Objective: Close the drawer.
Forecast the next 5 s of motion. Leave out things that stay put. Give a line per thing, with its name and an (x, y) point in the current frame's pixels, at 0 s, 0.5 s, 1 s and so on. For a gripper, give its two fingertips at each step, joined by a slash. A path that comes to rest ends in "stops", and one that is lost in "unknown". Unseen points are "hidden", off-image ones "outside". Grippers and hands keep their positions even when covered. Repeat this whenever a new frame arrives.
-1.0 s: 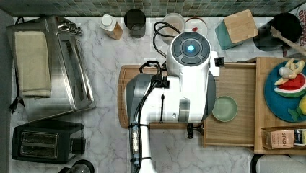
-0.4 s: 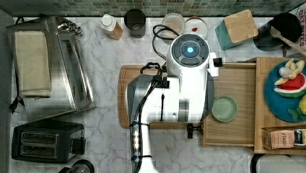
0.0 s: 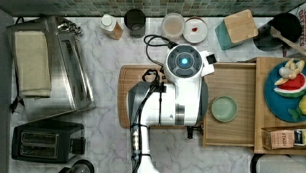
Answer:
wooden drawer with black handle: (229, 104) (229, 104) (229, 104) (229, 104) (229, 104) (229, 104) (229, 104) (237, 104) (255, 104) (276, 105) (277, 105)
small green bowl: (224, 108) (224, 108) (224, 108) (224, 108) (224, 108) (224, 108) (224, 108) (232, 109) (251, 109) hidden hidden
gripper: (180, 81)/(176, 79) (173, 90)/(169, 89) (173, 84)/(169, 83) (171, 82)/(167, 81) (171, 90)/(167, 90) (174, 97)/(170, 97) (183, 97)/(179, 97) (195, 96)/(192, 96) (215, 96)/(211, 96) (236, 97)/(232, 97) (237, 96)/(233, 96)

